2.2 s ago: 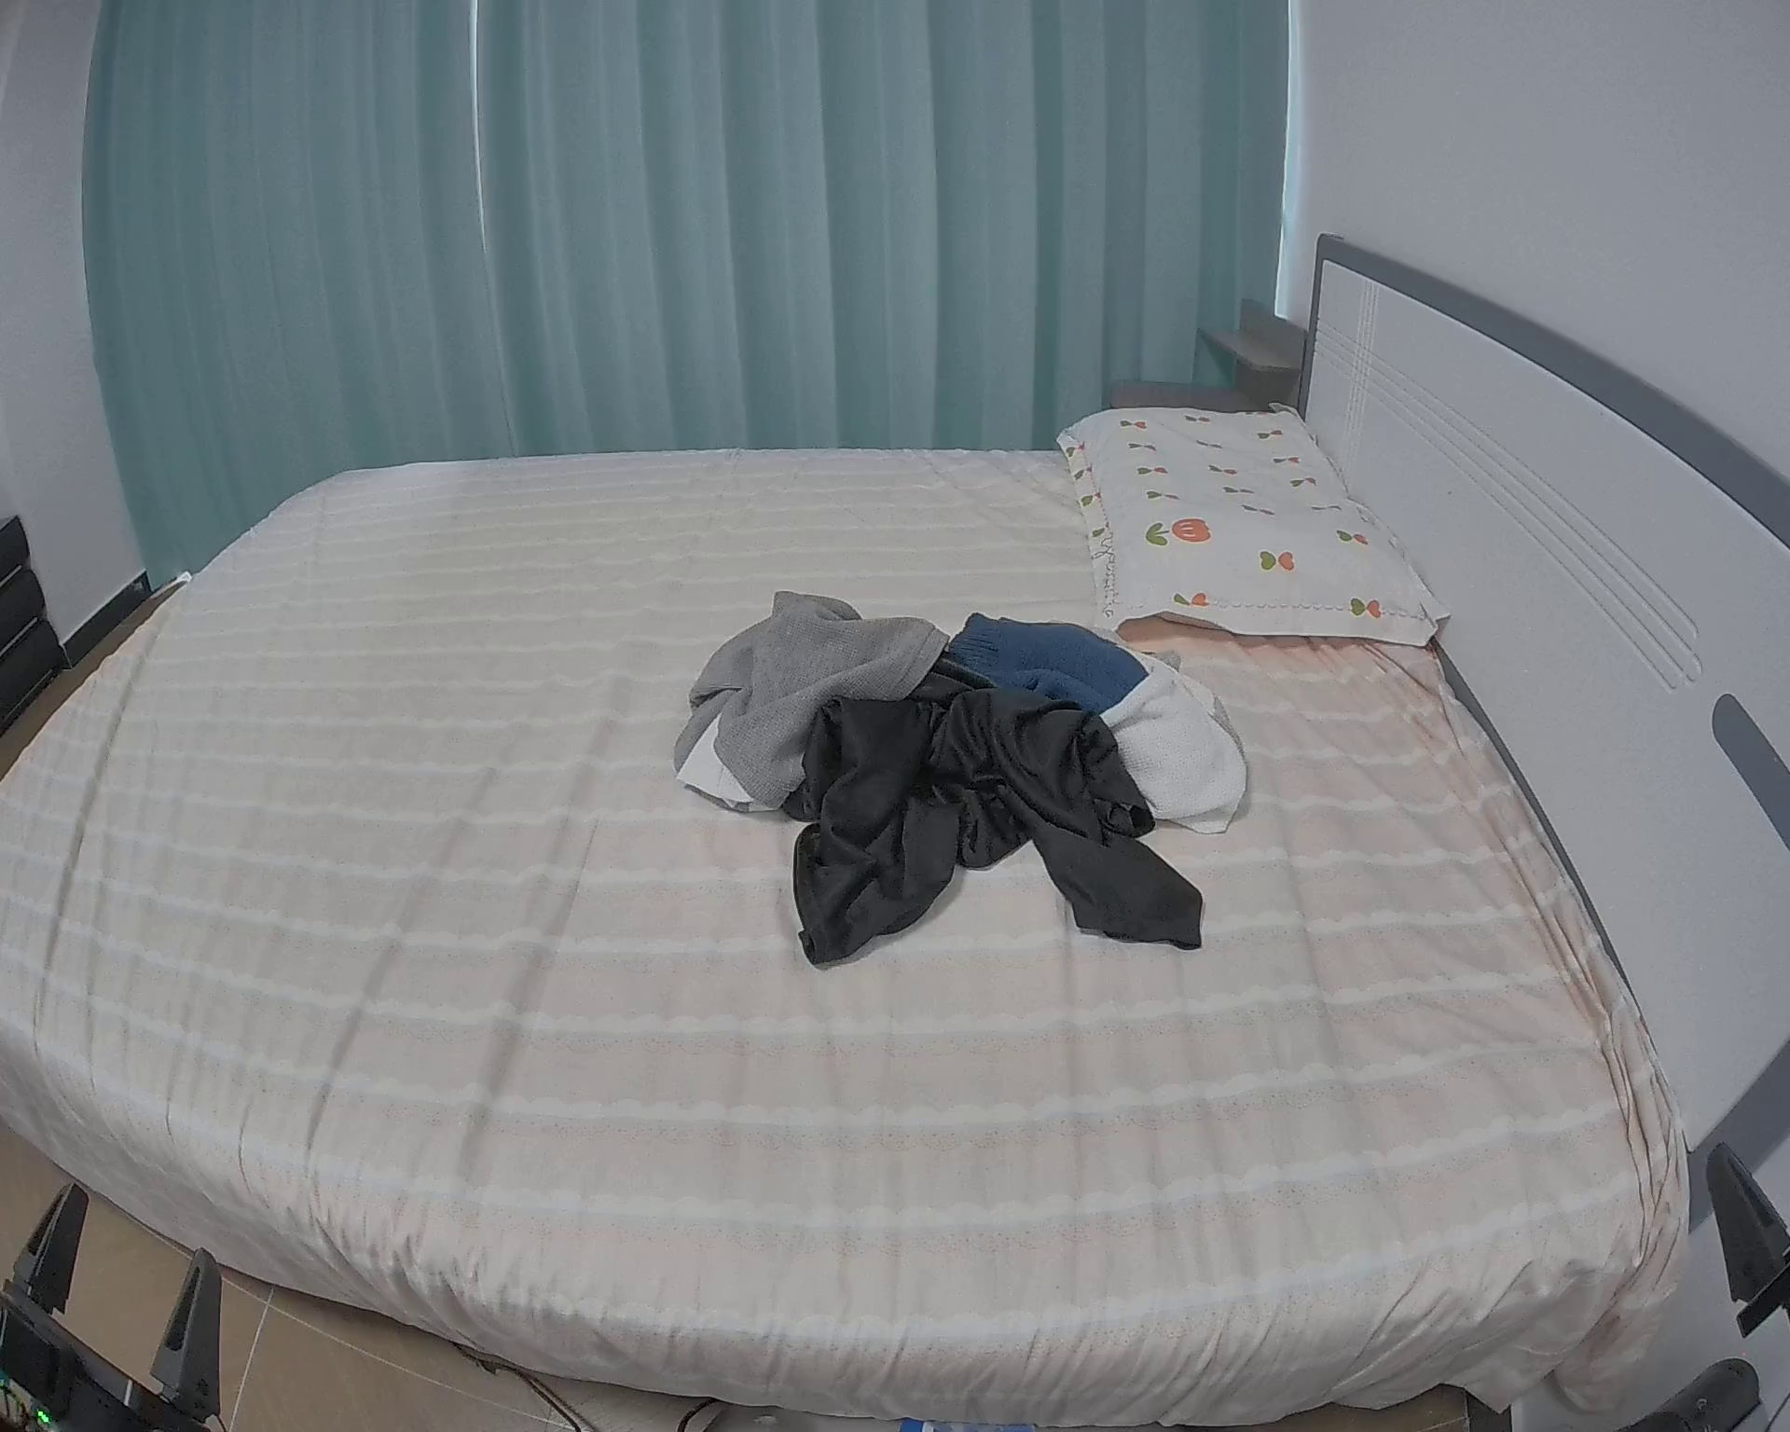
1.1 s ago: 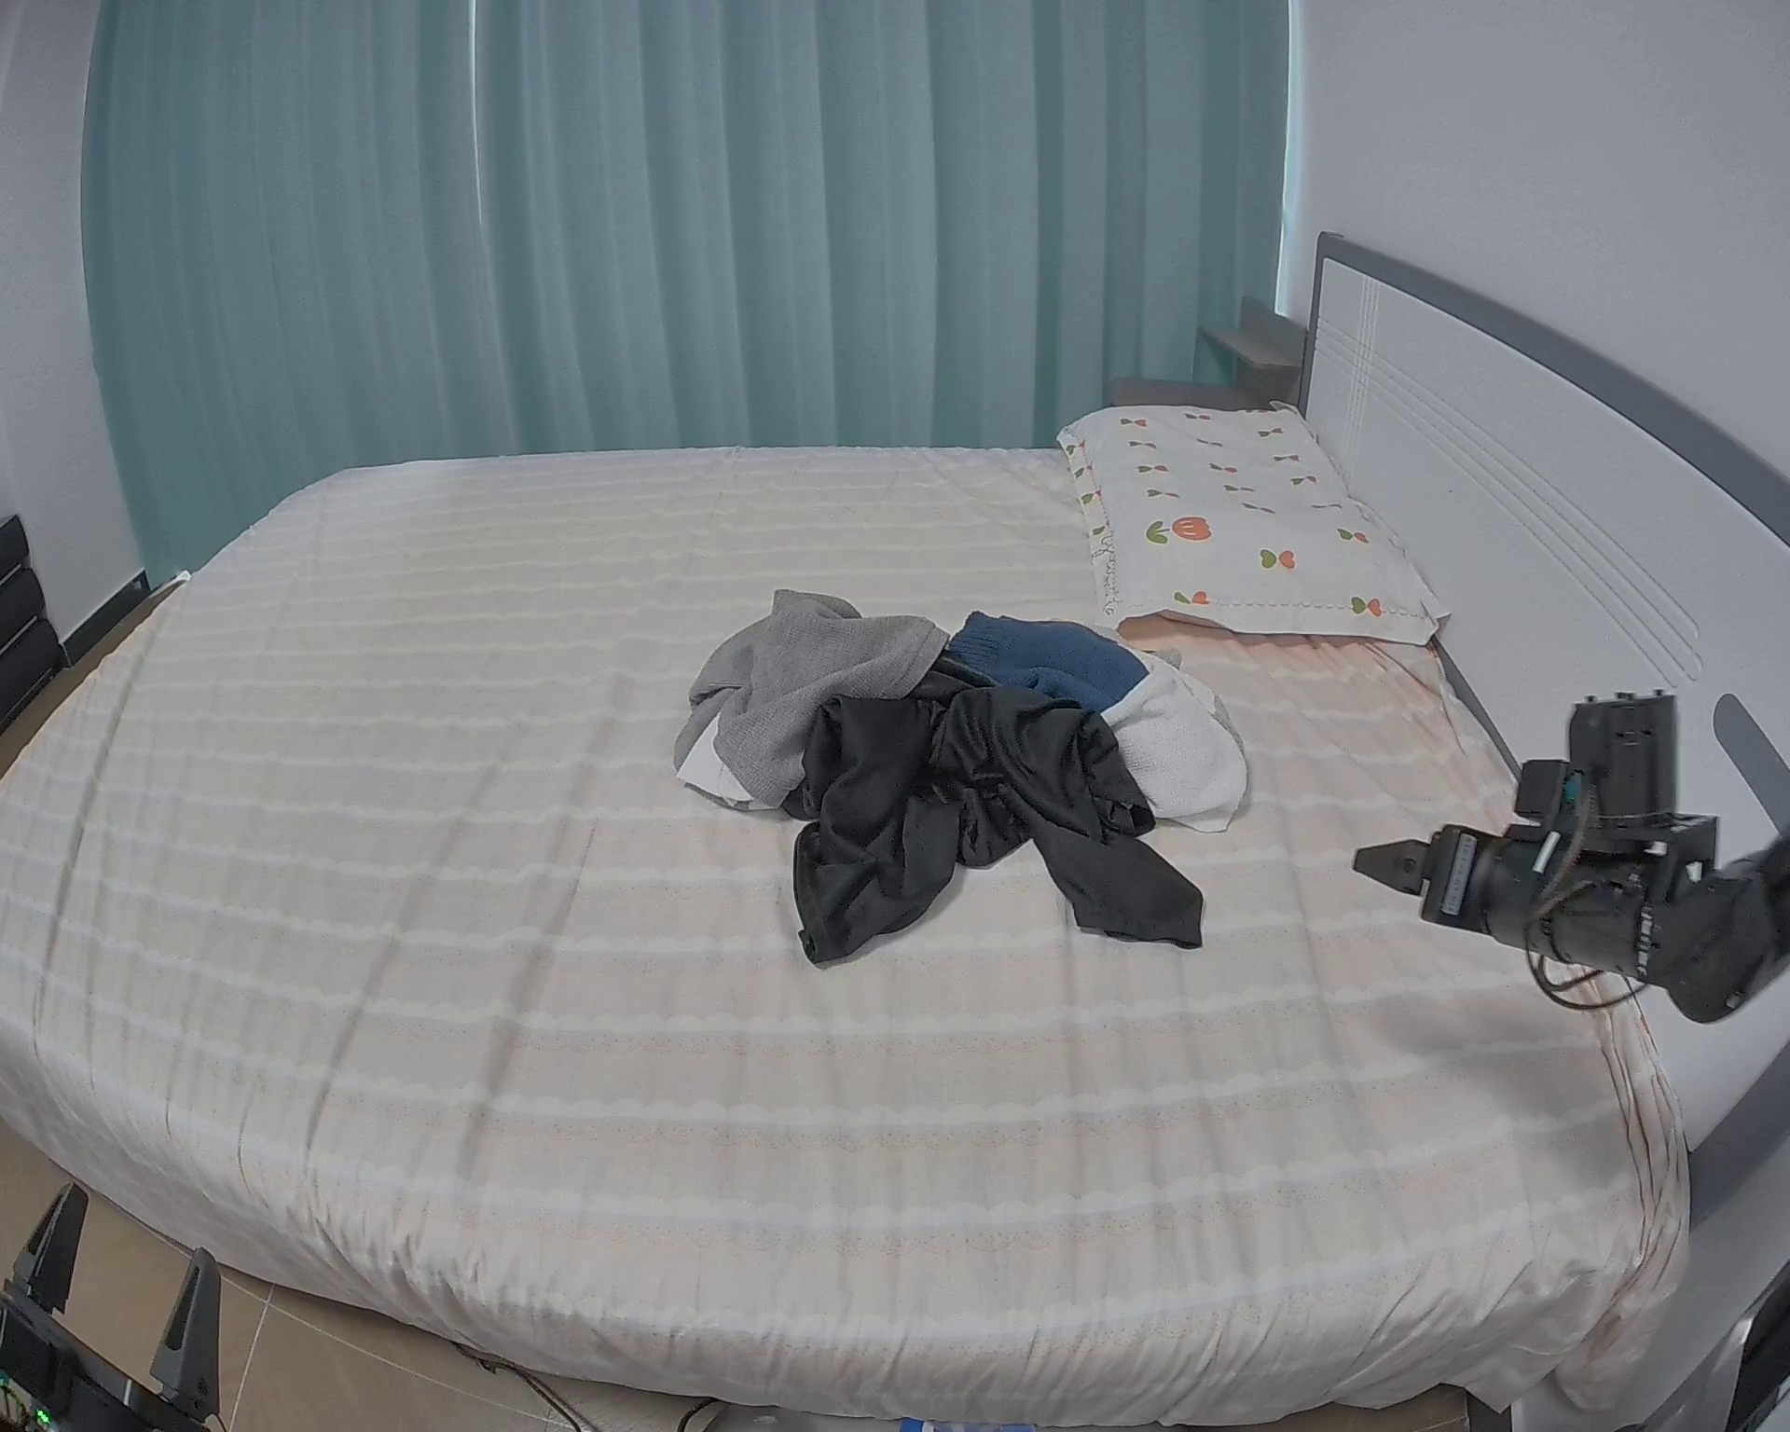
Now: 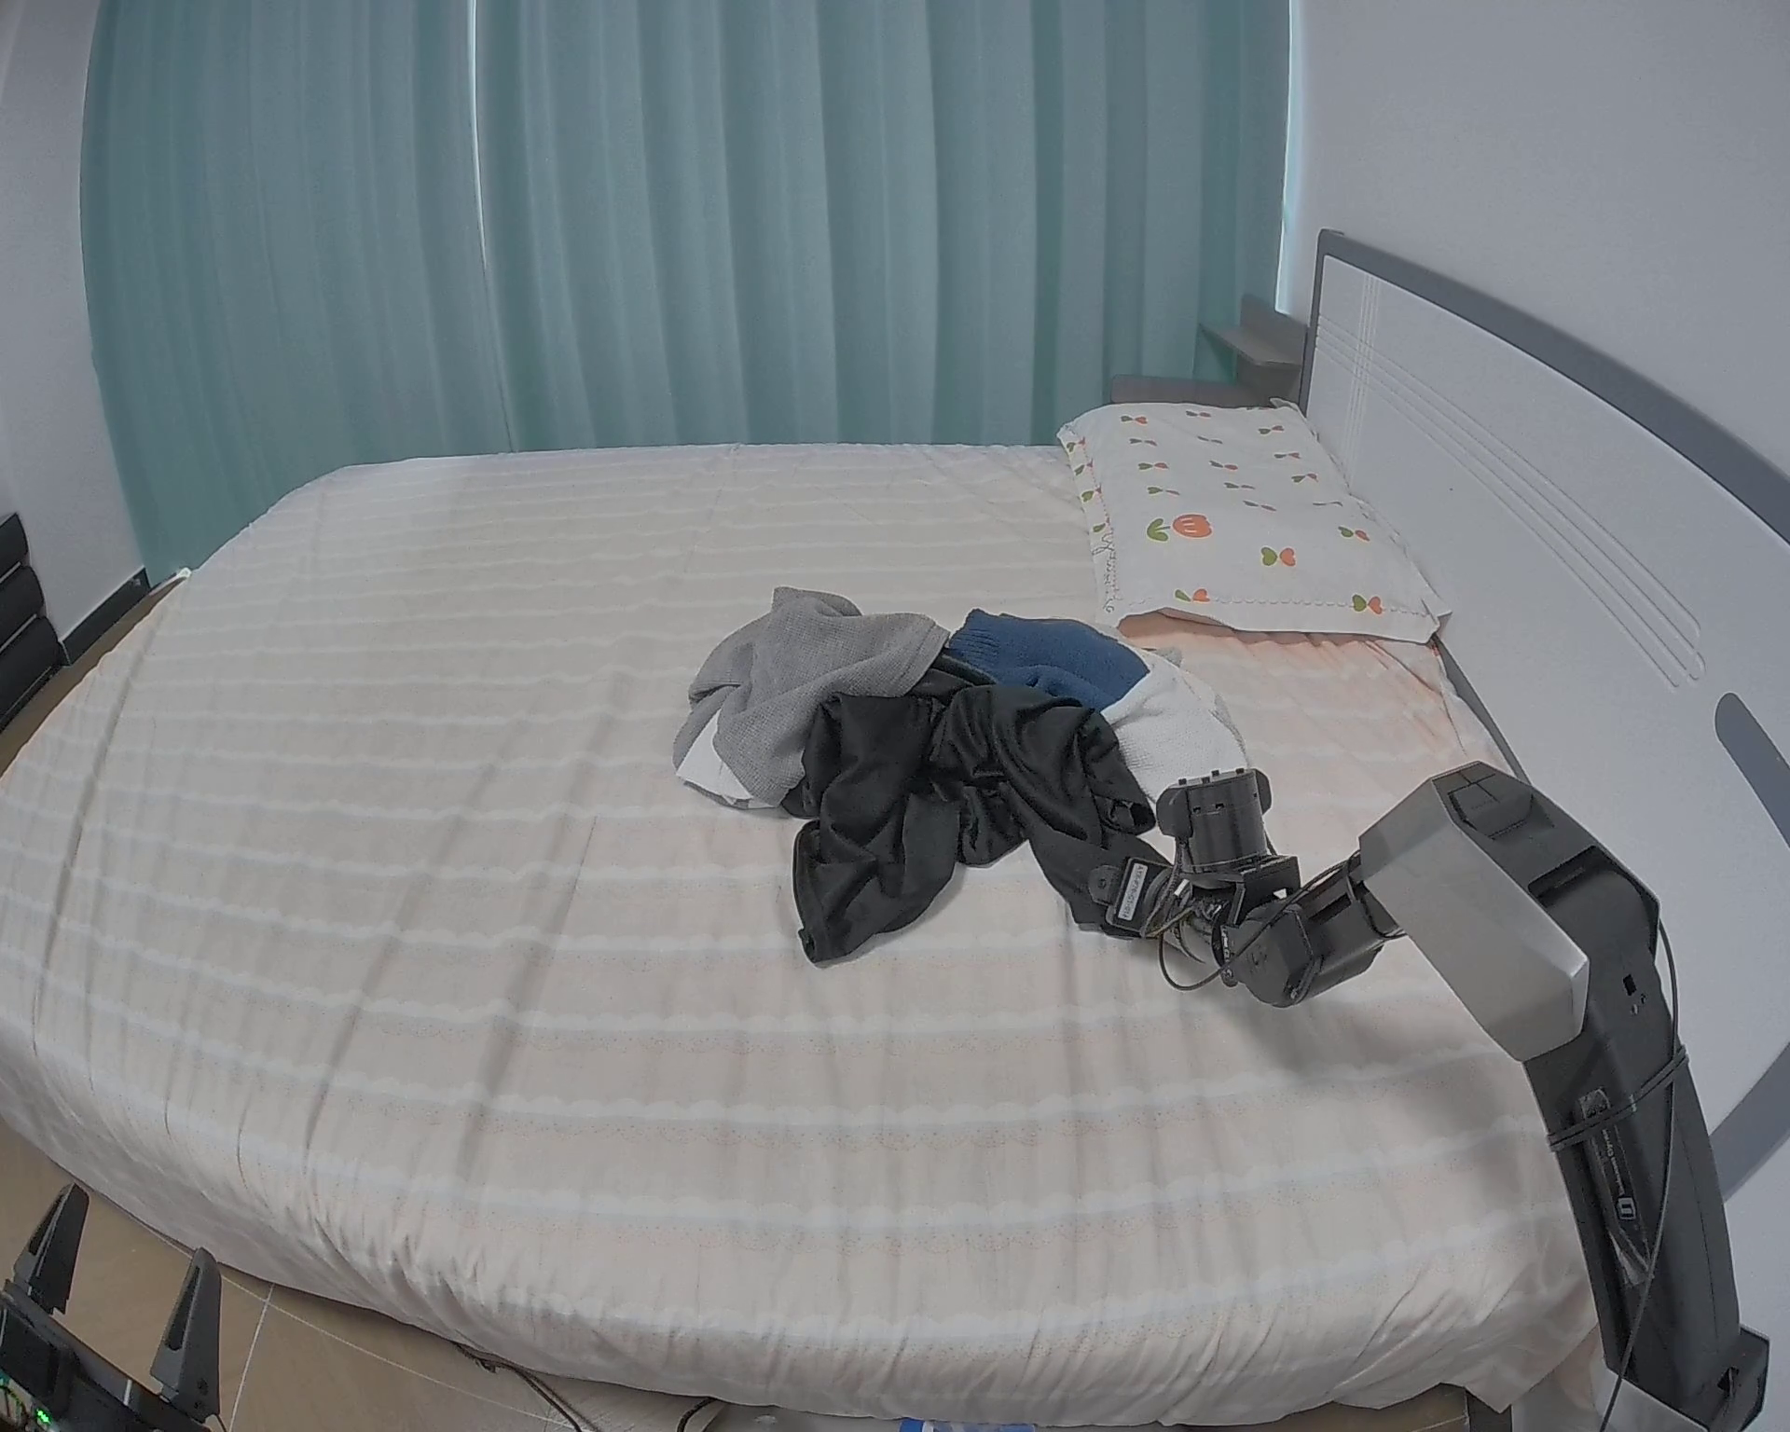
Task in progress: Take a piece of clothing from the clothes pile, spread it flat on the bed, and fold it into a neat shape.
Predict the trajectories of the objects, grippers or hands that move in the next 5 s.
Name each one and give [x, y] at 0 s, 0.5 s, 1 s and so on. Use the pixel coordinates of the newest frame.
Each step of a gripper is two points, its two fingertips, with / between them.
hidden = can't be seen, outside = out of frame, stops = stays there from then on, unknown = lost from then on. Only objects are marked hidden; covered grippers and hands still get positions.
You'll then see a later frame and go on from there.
black T-shirt: [971, 800] [971, 800] [991, 813] [1024, 836] [1056, 849] [1090, 846] [1109, 839] [1116, 840] [1116, 842] [1126, 854] [1111, 876]
robot's left gripper: [85, 1192]/[207, 1256] [85, 1192]/[206, 1255] [83, 1190]/[207, 1255] outside/[36, 1050] [233, 921]/[358, 967] [565, 978]/[712, 1015] [772, 995]/[921, 1028] [820, 1008]/[958, 1036] [827, 979]/[958, 994] [849, 978]/[857, 977] [732, 788]/[741, 784]
robot's right gripper: [1104, 867]/[1198, 895] [1140, 878]/[1147, 880] [1190, 838]/[1196, 842] [1274, 781]/[1279, 787] [1300, 732]/[1304, 739] [1345, 663]/[1348, 670] [1379, 616]/[1380, 624] [1371, 620]/[1372, 628] [1375, 618]/[1376, 626] [1367, 630]/[1368, 637] [1399, 599]/[1400, 606]

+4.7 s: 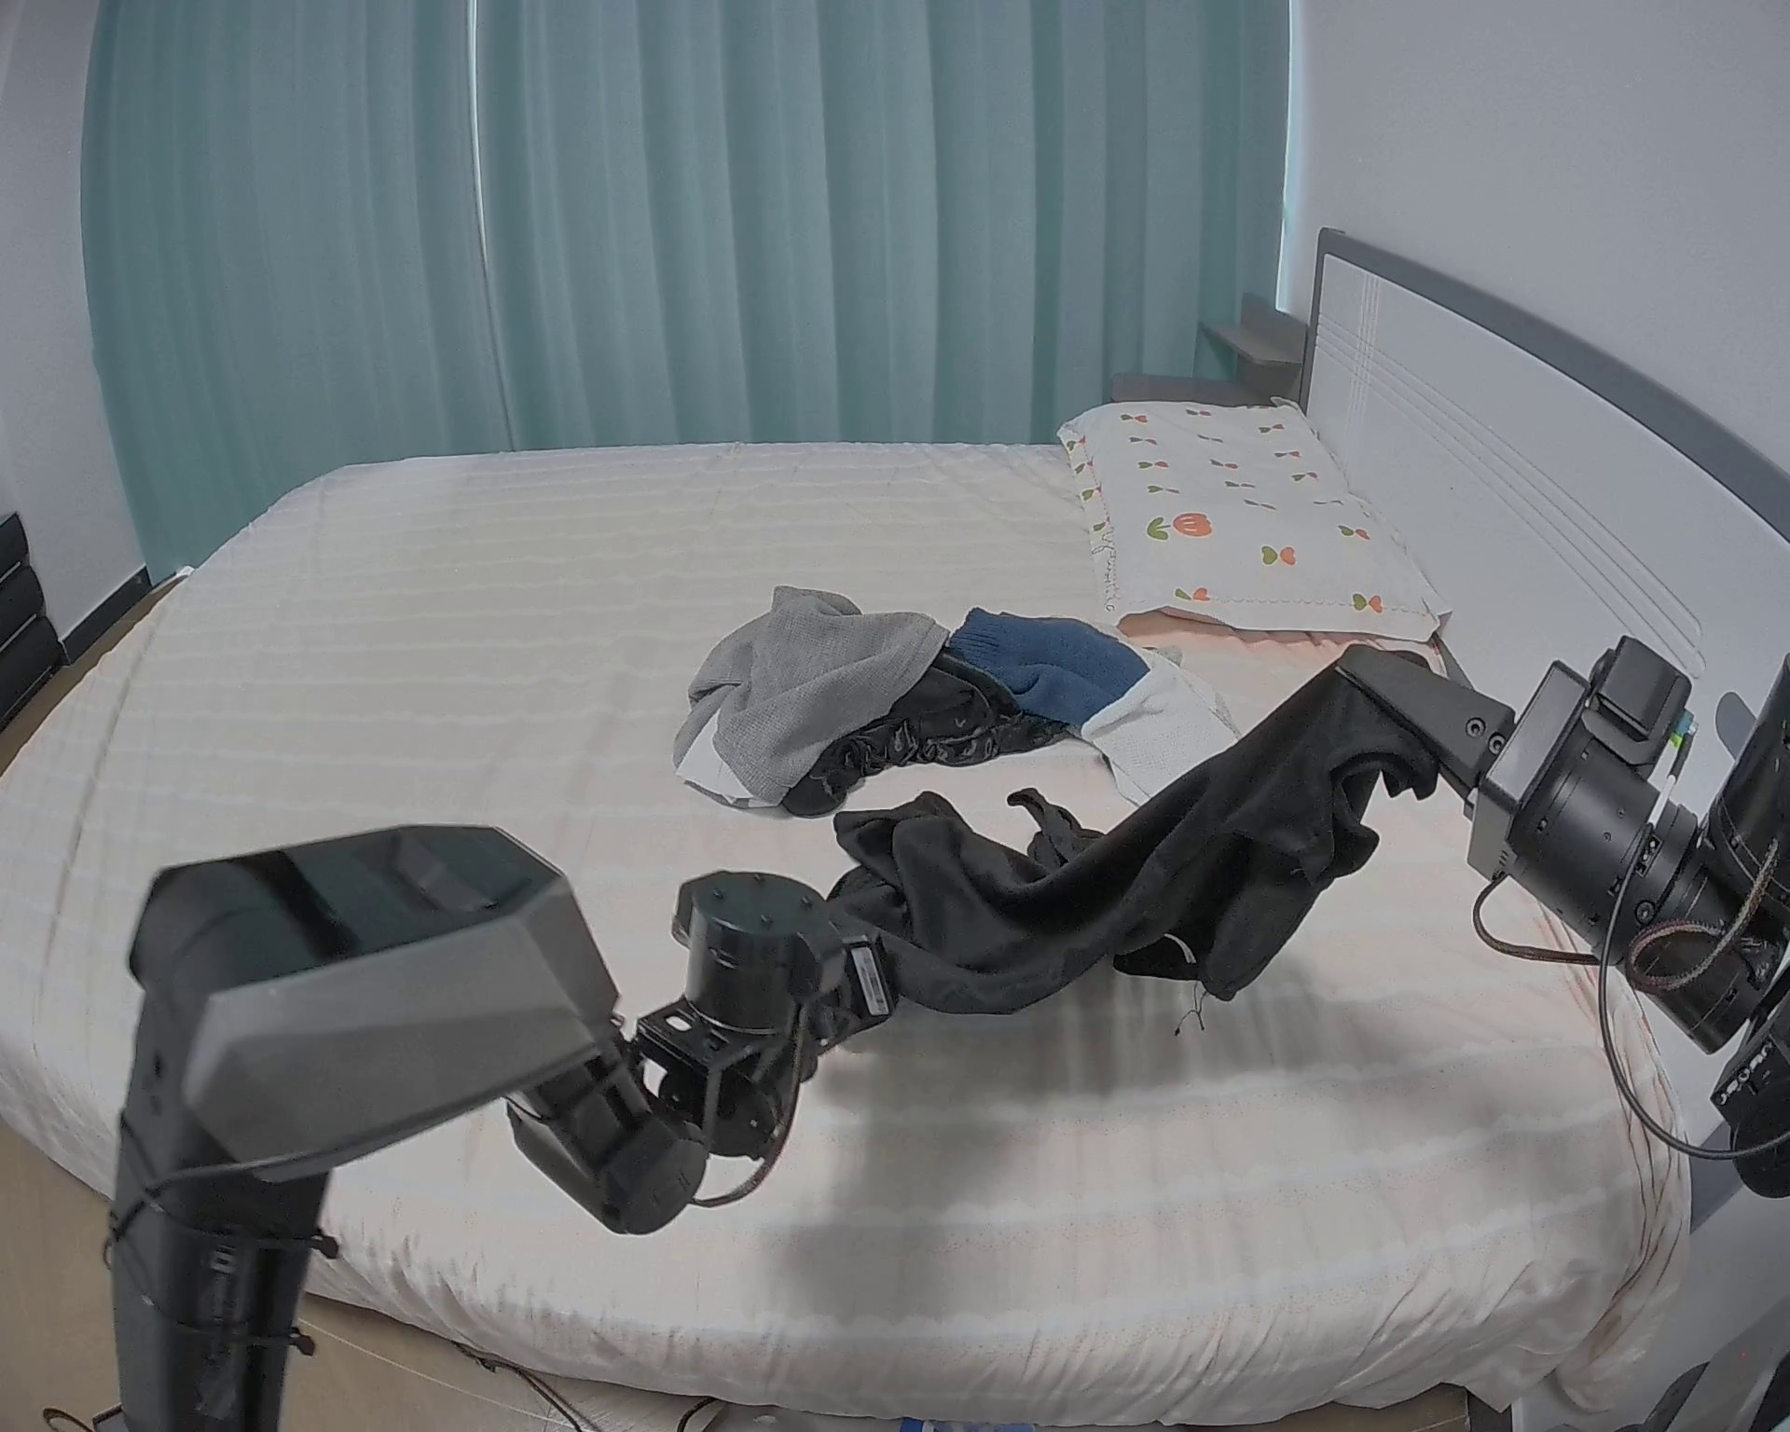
black T-shirt: [1133, 861] [1096, 886] [1059, 911] [1026, 929] [1012, 915] [996, 909] [993, 917] [984, 937] [994, 951] [1001, 964] [1006, 972]
robot's left gripper: [817, 918]/[826, 916] [645, 721]/[654, 715] [626, 917]/[633, 910] [615, 979]/[622, 973] [596, 950]/[602, 943] [576, 912]/[581, 905] [582, 900]/[587, 893] stops
robot's right gripper: [1364, 639]/[1365, 646] [1428, 577]/[1429, 585] [1386, 672]/[1389, 679] [1355, 697]/[1358, 705] [1343, 707]/[1346, 714] [1324, 727]/[1328, 734] [1316, 723]/[1320, 729] [1300, 717]/[1303, 723] stops

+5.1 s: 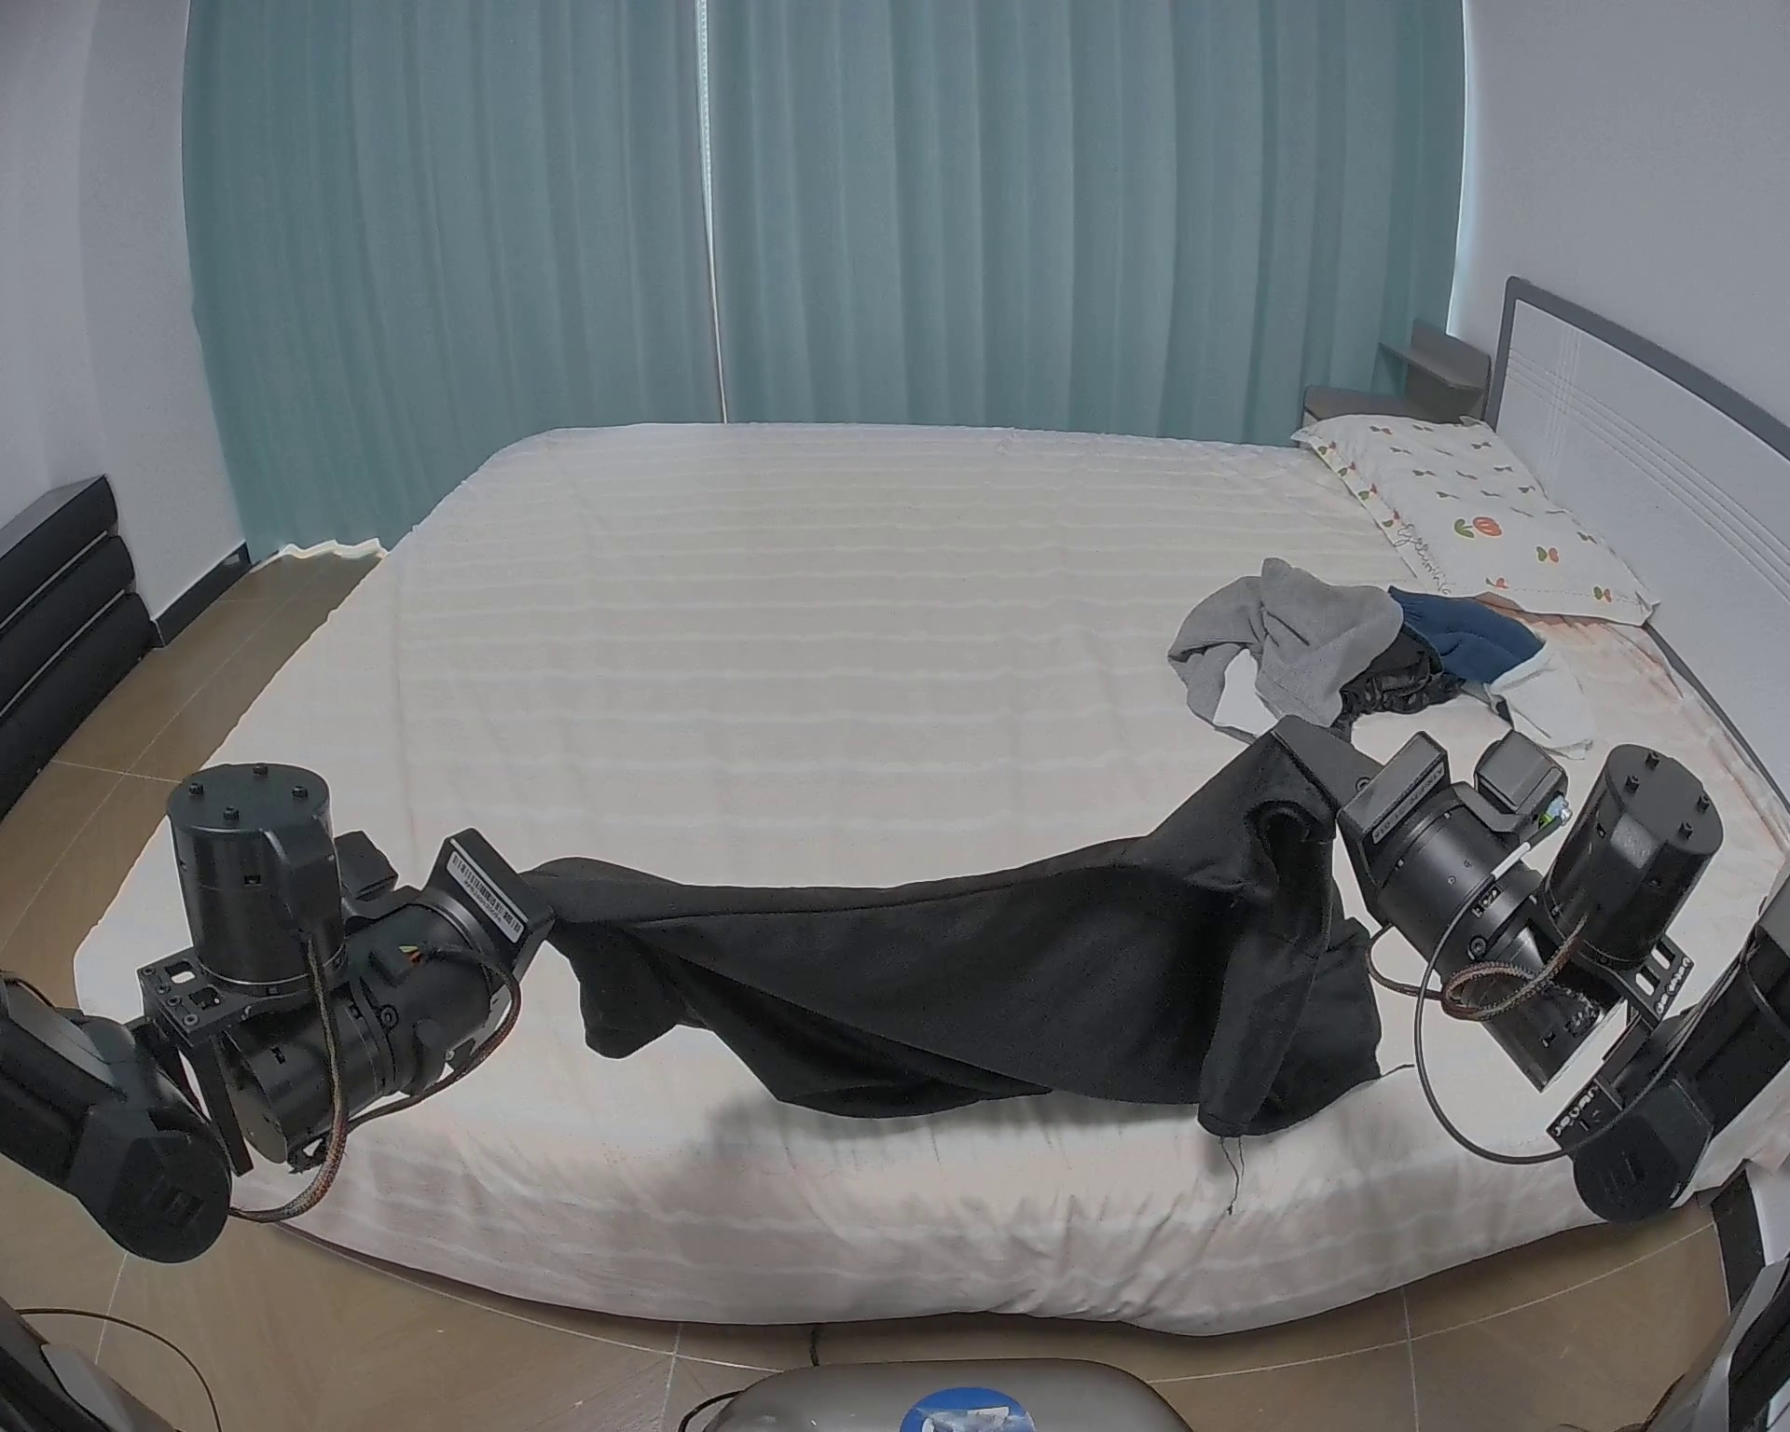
black T-shirt: [1007, 973] [1010, 976] [1007, 937] [1038, 825] [1024, 671] [954, 772] [948, 850] [940, 973] [934, 1024] [934, 1035] [941, 1051]
robot's left gripper: [574, 896]/[578, 889] [576, 897]/[581, 889] [566, 880]/[571, 872] [513, 794]/[518, 785] [452, 614]/[457, 604] [504, 614]/[509, 605] [583, 647]/[588, 639] [636, 762]/[641, 756] [665, 835]/[671, 826] [608, 900]/[675, 808] [588, 845]/[639, 736]
robot's right gripper: [1295, 713]/[1298, 720] [1299, 707]/[1302, 714] [1345, 653]/[1347, 660] [1500, 451]/[1502, 460] [1536, 115]/[1538, 127] [1371, 282]/[1376, 290] [1298, 387]/[1303, 394] [1214, 551]/[1219, 556] [1159, 666]/[1185, 685] [1150, 710]/[1230, 768] [1230, 625]/[1290, 705]

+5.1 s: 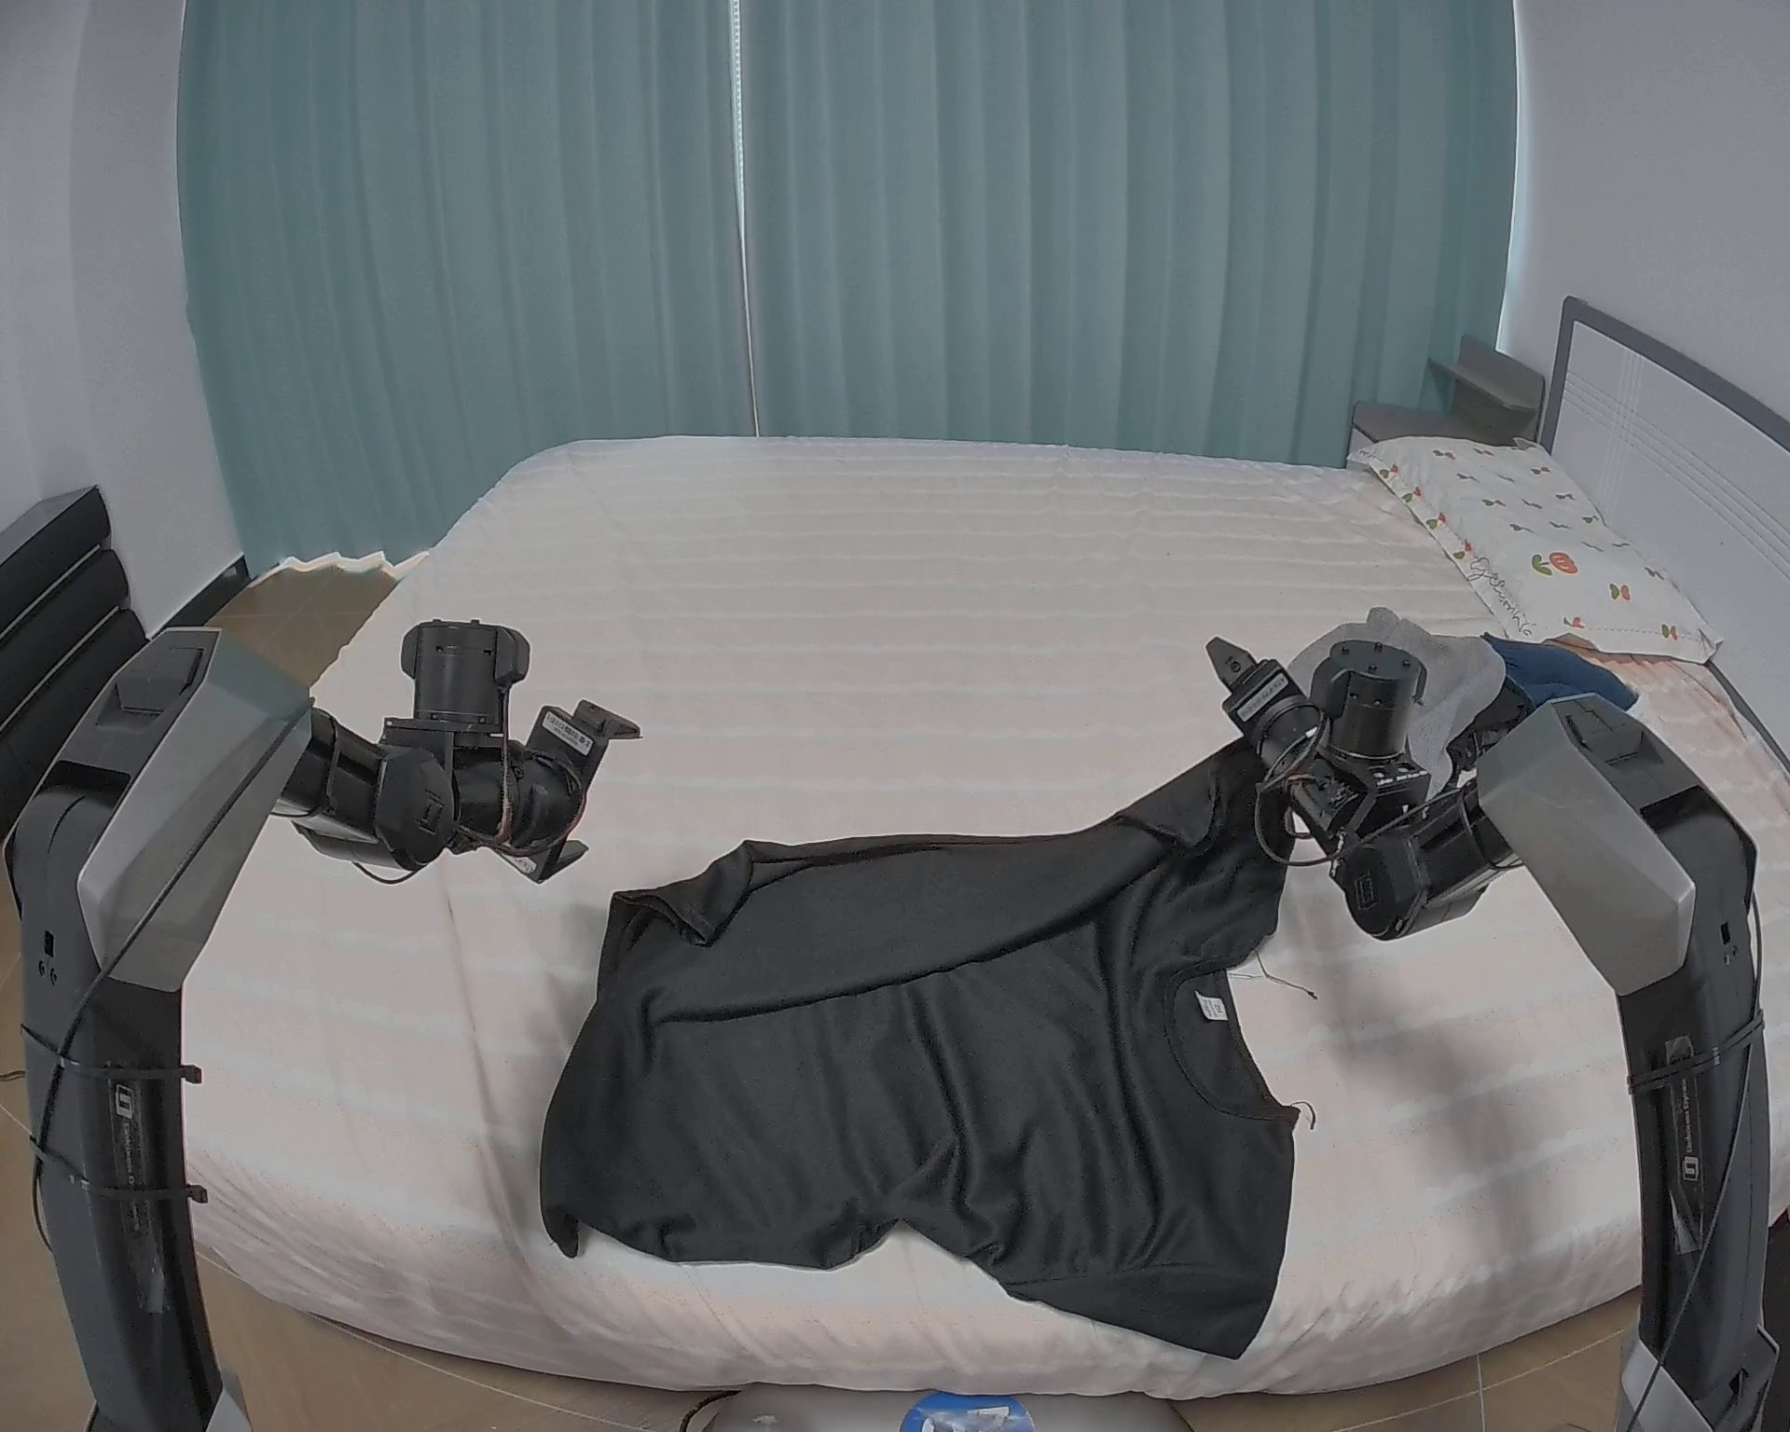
robot's left gripper: [583, 850]/[634, 741] [591, 936]/[642, 829] [569, 1006]/[618, 896] [551, 1066]/[609, 960] [553, 1127]/[634, 1046] [551, 1177]/[654, 1118] [552, 1195]/[657, 1141] [582, 1168]/[617, 1150] [561, 1148]/[569, 1145] [557, 1170]/[565, 1167] [547, 1231]/[555, 1229]
robot's right gripper: [1222, 643]/[1284, 720] [1229, 663]/[1291, 740] [1250, 738]/[1317, 810] [1268, 850]/[1325, 936] [1252, 927]/[1302, 1016] [1242, 951]/[1296, 1034] [1232, 1004]/[1302, 1073] [1226, 1043]/[1312, 1094] [1219, 1074]/[1308, 1123] [1255, 1112]/[1263, 1116] [1347, 1059]/[1352, 1061]

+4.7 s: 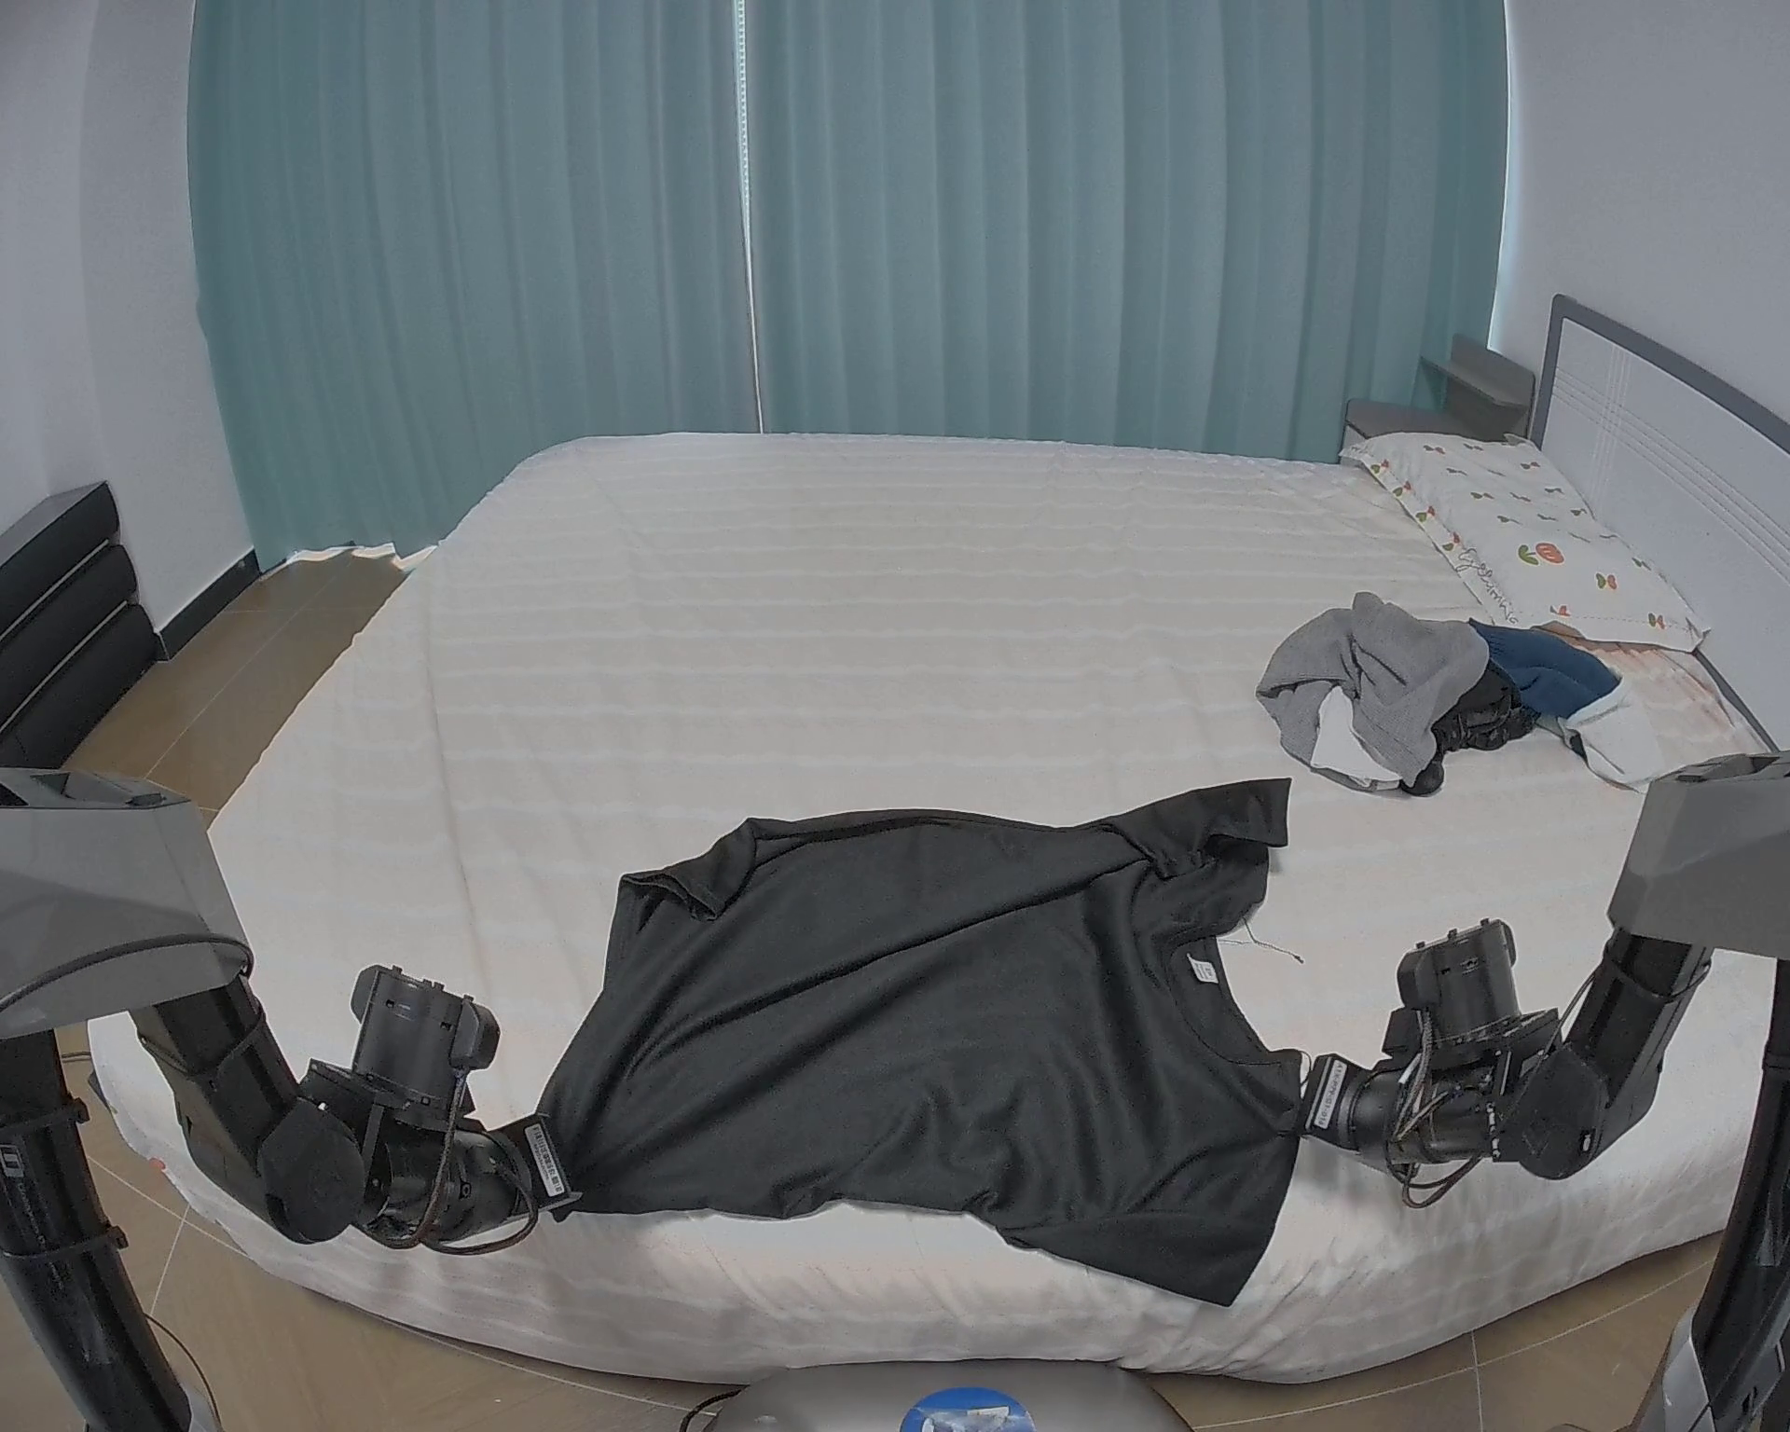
black T-shirt: [940, 1029] [965, 1040] [971, 1042] [978, 1044] [984, 1046] [992, 1084] [997, 1111] [998, 1116] [997, 1125] [995, 1129] [983, 1119]
robot's left gripper: [552, 1190]/[560, 1188] [560, 1232]/[569, 1230] [515, 1221]/[633, 1190] [532, 1158]/[641, 1091] [538, 1127]/[639, 1050] [564, 1112]/[659, 1027] [598, 1030]/[682, 932] [693, 992]/[776, 900] [688, 1023]/[772, 936] [709, 995]/[740, 971] [647, 868]/[651, 863]
robot's right gripper: [1290, 1109]/[1295, 1111] [1366, 1052]/[1371, 1054] [1321, 1043]/[1383, 1074] [1296, 942]/[1367, 1016] [1277, 944]/[1345, 1022] [1251, 952]/[1321, 1027] [1216, 930]/[1268, 1022] [1213, 942]/[1258, 1035] [1209, 963]/[1255, 1055] stops

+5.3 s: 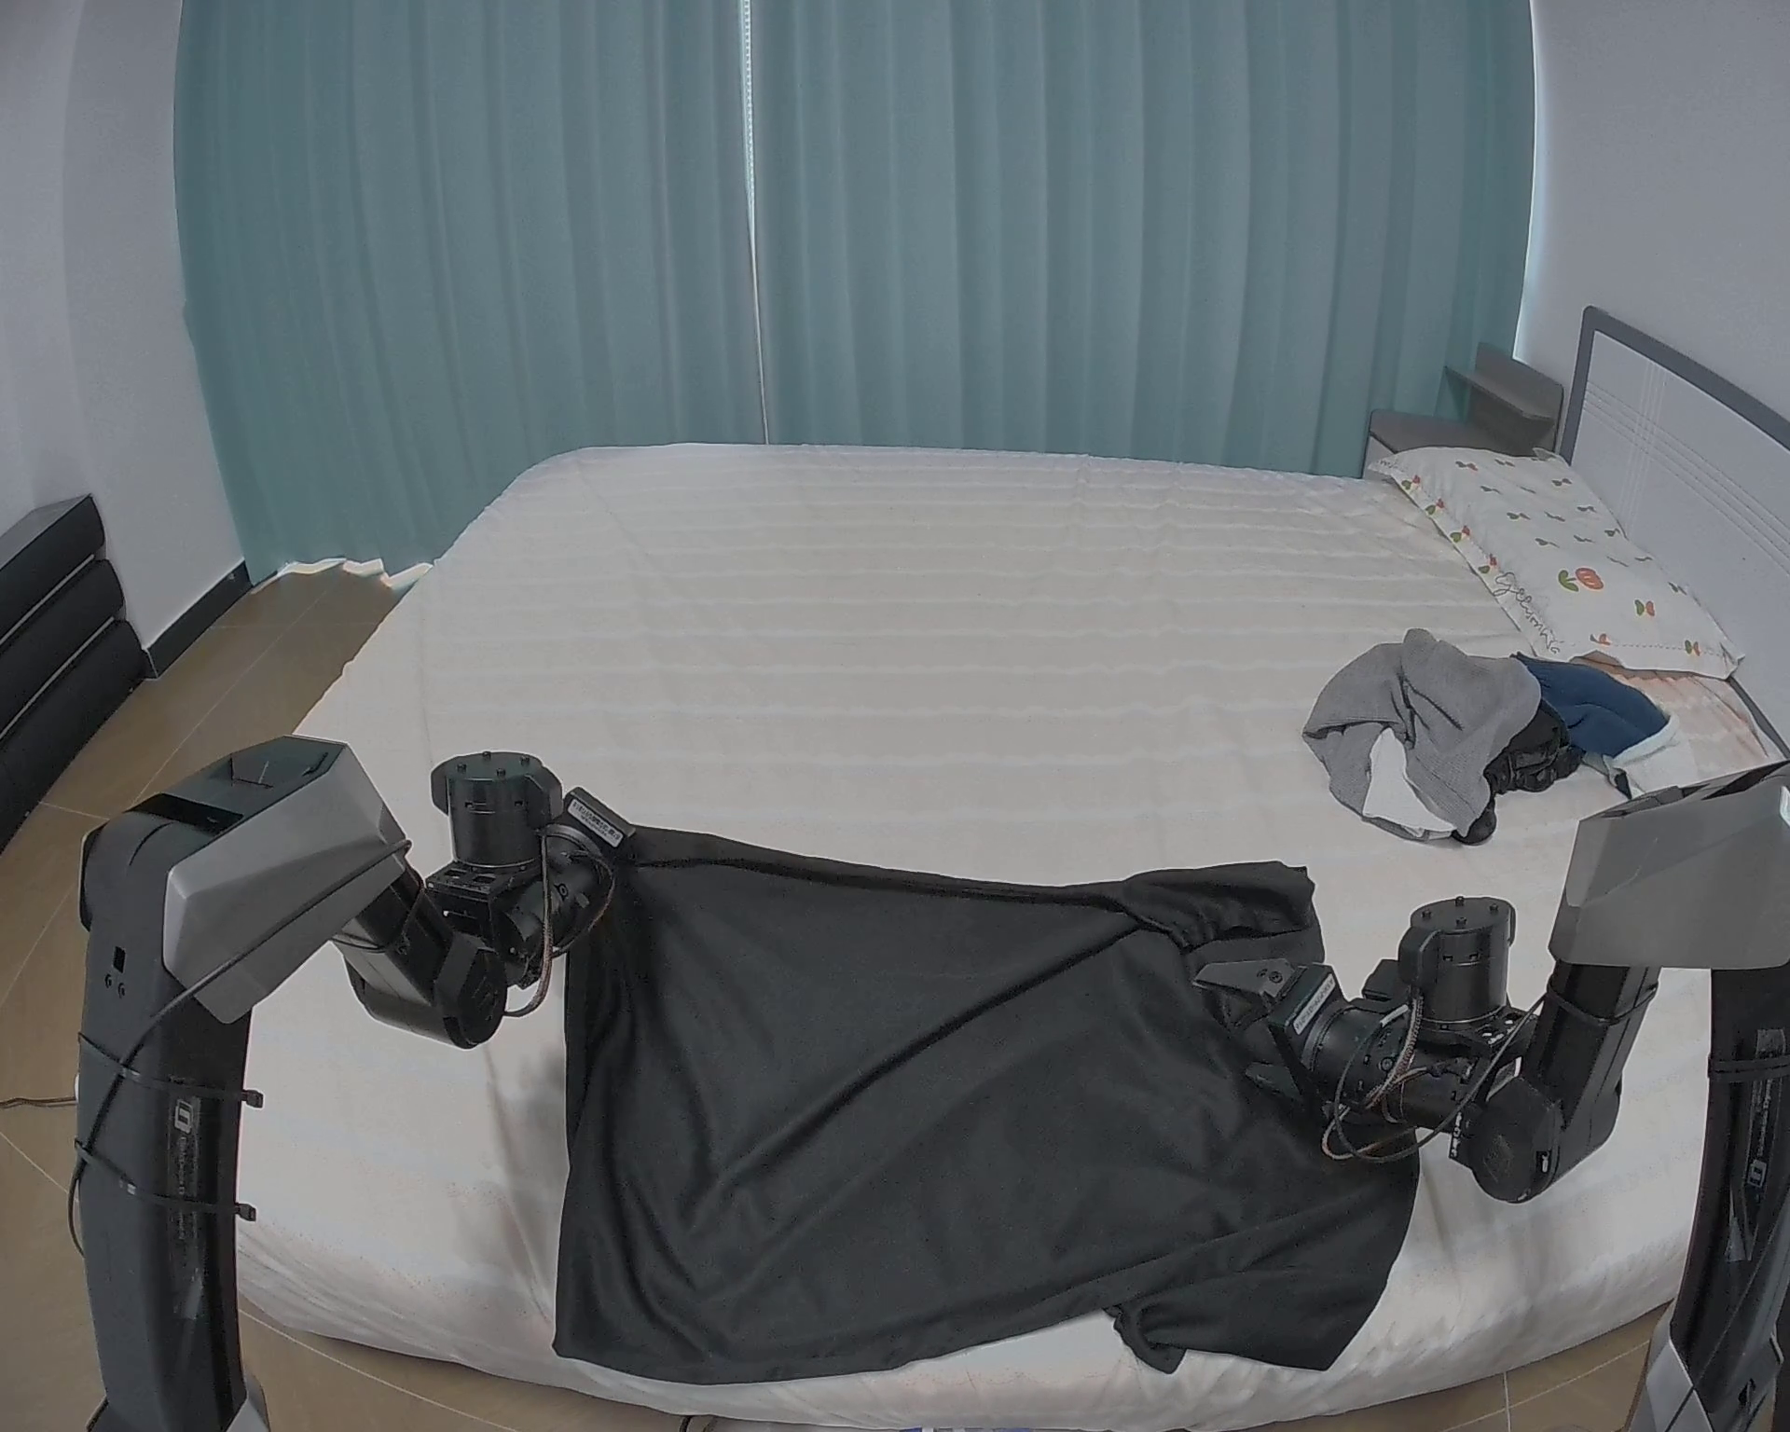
robot's left gripper: [608, 832]/[611, 827] [594, 846]/[596, 841] [594, 862]/[597, 857] [594, 868]/[597, 863] [594, 869]/[597, 864] [595, 868]/[598, 863] [595, 866]/[598, 862] [578, 896]/[618, 840] [563, 896]/[615, 809] stops
robot's right gripper: [1207, 963]/[1253, 1054] [1220, 927]/[1263, 1018] [1238, 865]/[1295, 951] [1176, 834]/[1245, 909] [1171, 805]/[1247, 866] [1222, 738]/[1226, 742] [1233, 773]/[1253, 790] [1173, 803]/[1247, 873] [1166, 818]/[1240, 887] [1181, 825]/[1211, 852] [1192, 719]/[1196, 723]

